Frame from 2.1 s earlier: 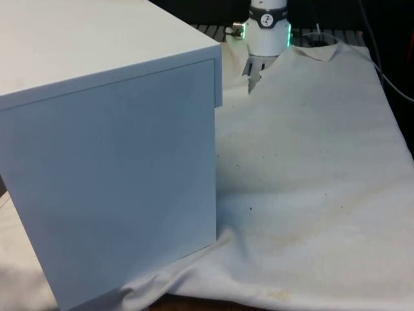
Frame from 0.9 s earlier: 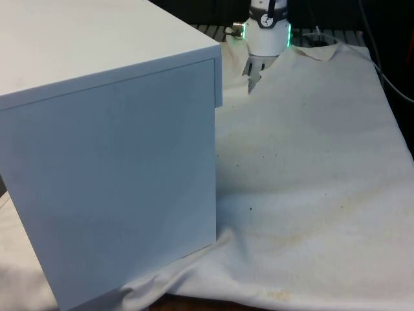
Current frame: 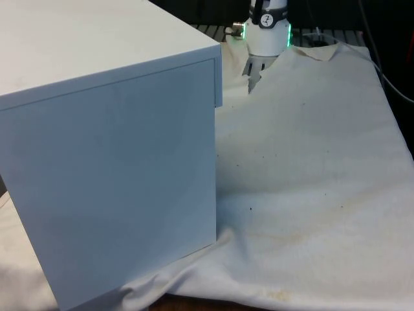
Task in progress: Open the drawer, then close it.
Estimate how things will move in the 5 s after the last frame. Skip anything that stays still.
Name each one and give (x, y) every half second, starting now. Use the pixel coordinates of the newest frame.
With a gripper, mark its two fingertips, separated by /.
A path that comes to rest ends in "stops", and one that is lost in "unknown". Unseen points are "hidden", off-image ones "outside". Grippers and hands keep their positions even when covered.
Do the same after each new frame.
black robot gripper: (199, 14)/(256, 23) (193, 16)/(248, 27) (196, 19)/(248, 31) (199, 21)/(249, 35) (202, 23)/(250, 40) (196, 28)/(241, 46) (191, 33)/(233, 51) (186, 36)/(226, 55) (183, 37)/(222, 57) (186, 44)/(219, 61) (192, 52)/(209, 61)

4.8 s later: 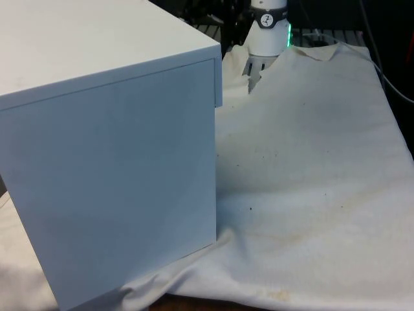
white drawer: (116, 67) (127, 66) (143, 60) (162, 57) (183, 54) (189, 56) (190, 59) (191, 62) stops
black robot gripper: (190, 49)/(215, 62) (196, 52)/(204, 57) (205, 41)/(212, 45) (221, 41)/(229, 45) (242, 39)/(249, 43) (249, 36)/(263, 44) (254, 33)/(275, 46) (258, 29)/(287, 48) (270, 40)/(300, 58) (285, 54)/(312, 70) (285, 60)/(298, 67)

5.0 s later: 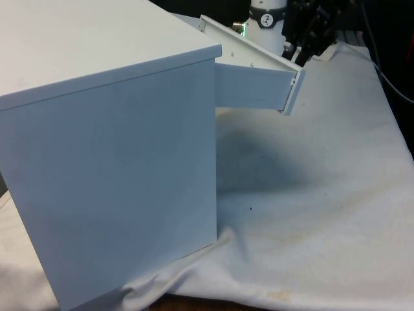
white drawer: (192, 64) (192, 64) (192, 64) (189, 63) (178, 61) (161, 58) (143, 61) (126, 65) (114, 67) (108, 68) (108, 68)
black robot gripper: (285, 60)/(298, 67) (278, 60)/(284, 64) (257, 54)/(263, 58) (244, 48)/(250, 51) (230, 38)/(236, 42) (215, 29)/(221, 32) (199, 29)/(205, 32) (182, 31)/(188, 34) (171, 33)/(177, 36) (164, 34)/(170, 38) outside

